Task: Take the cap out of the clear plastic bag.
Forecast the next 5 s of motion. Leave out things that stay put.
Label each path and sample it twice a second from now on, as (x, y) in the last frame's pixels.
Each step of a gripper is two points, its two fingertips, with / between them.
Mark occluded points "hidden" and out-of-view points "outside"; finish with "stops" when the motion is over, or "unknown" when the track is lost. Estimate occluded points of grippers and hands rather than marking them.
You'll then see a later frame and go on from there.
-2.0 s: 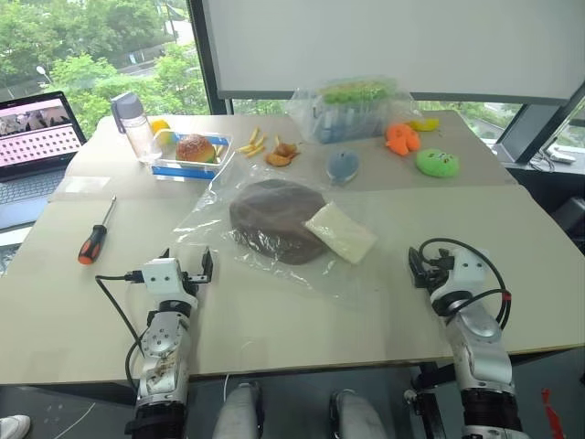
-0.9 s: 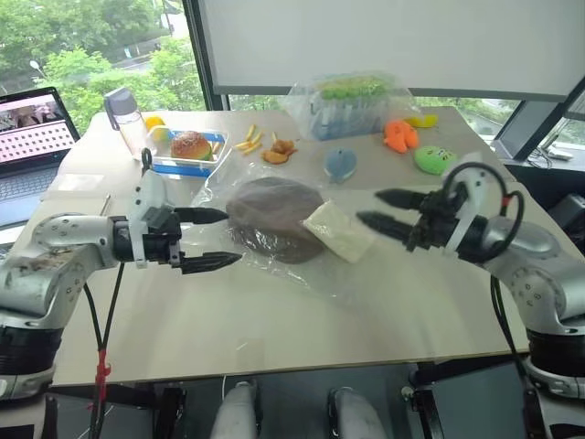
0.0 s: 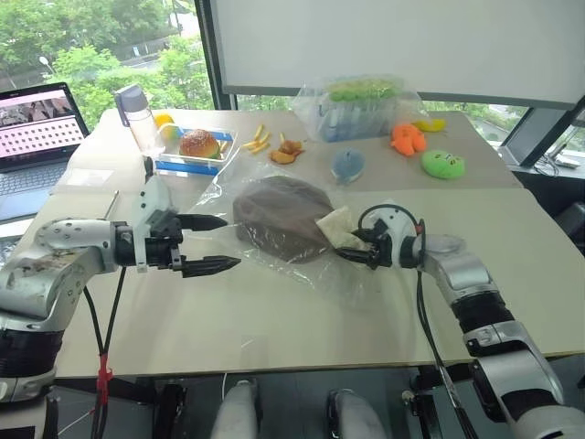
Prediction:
brown cap: (286, 219) (286, 218) (283, 218) (284, 218) (290, 218) (296, 218) (299, 211) (304, 207) (286, 204) (269, 200) (254, 199)
clear plastic bag: (284, 224) (284, 224) (282, 224) (282, 224) (288, 224) (294, 224) (299, 217) (306, 212) (286, 214) (265, 216) (252, 219)
small white packet: (346, 233) (354, 222) (466, 209) (460, 222) (464, 225) (473, 227) (472, 227) (473, 227) (466, 223) (459, 218) (453, 216)
left gripper: (229, 223)/(241, 261) (233, 219)/(247, 257) (231, 225)/(248, 261) (230, 214)/(247, 249) (289, 227)/(288, 269) (280, 236)/(267, 275) (292, 230)/(286, 251) (304, 224)/(303, 230) (272, 208)/(271, 217) (239, 192)/(239, 205) (203, 150)/(209, 177)
right gripper: (335, 251)/(350, 233) (351, 231)/(355, 229) (461, 208)/(468, 191) (472, 201)/(510, 185) (377, 282)/(394, 254) (378, 272)/(400, 246) (386, 258)/(411, 234) (397, 248)/(426, 223) (386, 241)/(414, 216) (376, 234)/(403, 208) (364, 237)/(388, 209)

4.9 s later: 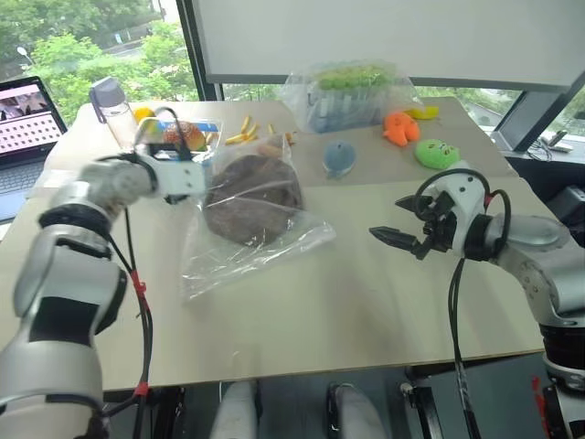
brown cap: (253, 199) (255, 199) (254, 202) (258, 201) stops
clear plastic bag: (251, 219) (256, 219) (255, 221) (259, 221) stops
left gripper: (205, 154)/(207, 178) (198, 134)/(219, 174) (251, 232)/(255, 274) (254, 227)/(255, 263) (251, 231)/(252, 242) (272, 224)/(271, 246) (262, 227)/(257, 266) (294, 259)/(288, 301) (305, 243)/(307, 287) (302, 251)/(297, 296) (298, 249)/(293, 295)
right gripper: (368, 230)/(395, 203) (345, 264)/(360, 231) (343, 274)/(358, 242) (340, 272)/(357, 240) (339, 271)/(357, 240) (336, 277)/(355, 248) stops

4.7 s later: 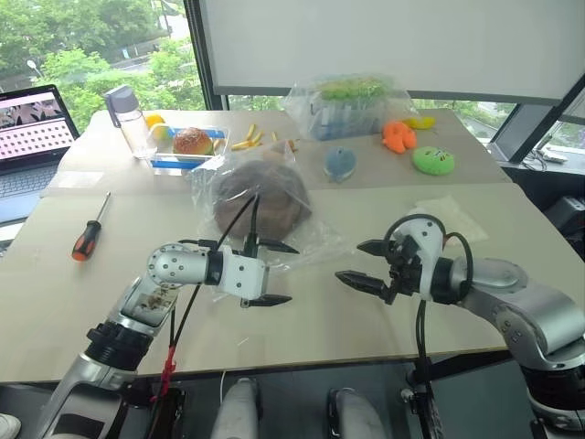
clear plastic bag: (263, 221) (263, 221) (262, 221) (260, 221) (260, 221) (260, 220) (261, 222) (261, 221) (260, 221) (259, 221) (254, 214)
left gripper: (299, 252)/(292, 298) (298, 247)/(294, 293) (298, 241)/(295, 287) (285, 240)/(286, 285) (255, 187)/(269, 225) (224, 134)/(251, 165) (241, 157)/(274, 164) (249, 201)/(282, 222) (269, 245)/(292, 283) (270, 244)/(290, 280) (255, 225)/(271, 250)
right gripper: (335, 273)/(356, 247) (335, 273)/(357, 246) (336, 272)/(358, 246) (336, 271)/(359, 244) (341, 260)/(365, 236) (346, 250)/(371, 228) (351, 193)/(384, 185) (342, 207)/(373, 199) (329, 219)/(360, 209) stops

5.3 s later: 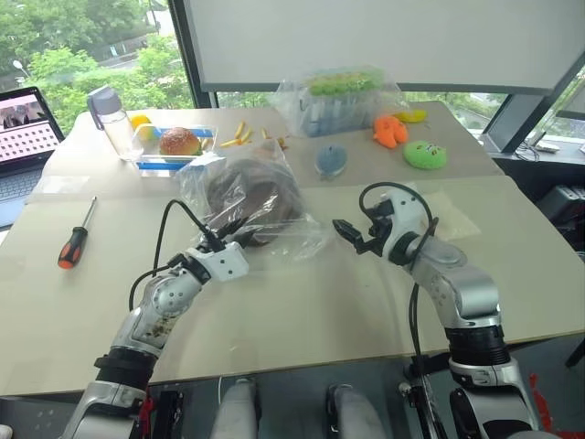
brown cap: (255, 202) (265, 201) (284, 192) (290, 191) (286, 190) (282, 188) (278, 181) (275, 182) (276, 184) (301, 200) (326, 216)
clear plastic bag: (250, 205) (263, 200) (275, 188) (278, 186) (275, 187) (272, 187) (271, 187) (268, 187) (268, 187) (281, 190) (294, 192)
left gripper: (248, 218)/(255, 230) (268, 204)/(272, 209) (299, 185)/(303, 189) (308, 185)/(310, 189) (301, 183)/(303, 187) (294, 178)/(296, 181) (295, 178)/(296, 181) (295, 179)/(297, 182) (298, 178)/(299, 181) (304, 183)/(307, 186) (311, 188)/(314, 191)
right gripper: (333, 220)/(363, 210) (368, 227)/(393, 215) (336, 225)/(365, 209) (318, 228)/(345, 216) (306, 222)/(331, 209) (292, 218)/(315, 206) (308, 211)/(311, 204) (299, 203)/(303, 200) (293, 204)/(297, 200) (323, 218)/(327, 214) (353, 232)/(357, 228)

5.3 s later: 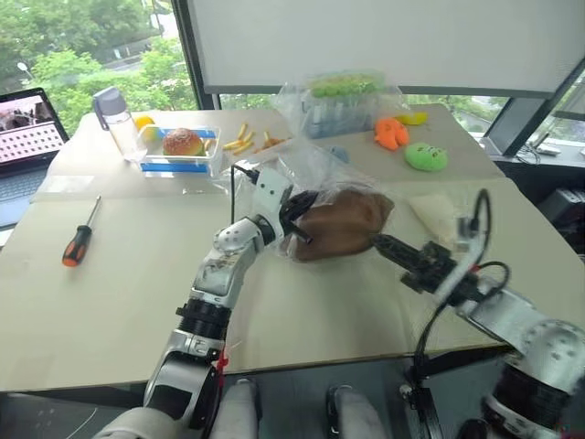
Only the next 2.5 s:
brown cap: (341, 225) (410, 104) (381, 94) (341, 170) (341, 183) (344, 183)
clear plastic bag: (302, 194) (305, 200) (290, 207) (274, 215) (265, 227) (264, 222)
left gripper: (315, 191)/(318, 194) (314, 197)/(316, 200) (291, 209)/(294, 211) (268, 216)/(273, 219) (256, 250)/(261, 256) (198, 230)/(215, 226)
right gripper: (371, 241)/(376, 236) outside (360, 158)/(366, 149) (355, 204)/(360, 197) (356, 234)/(373, 227) (382, 209)/(413, 203)

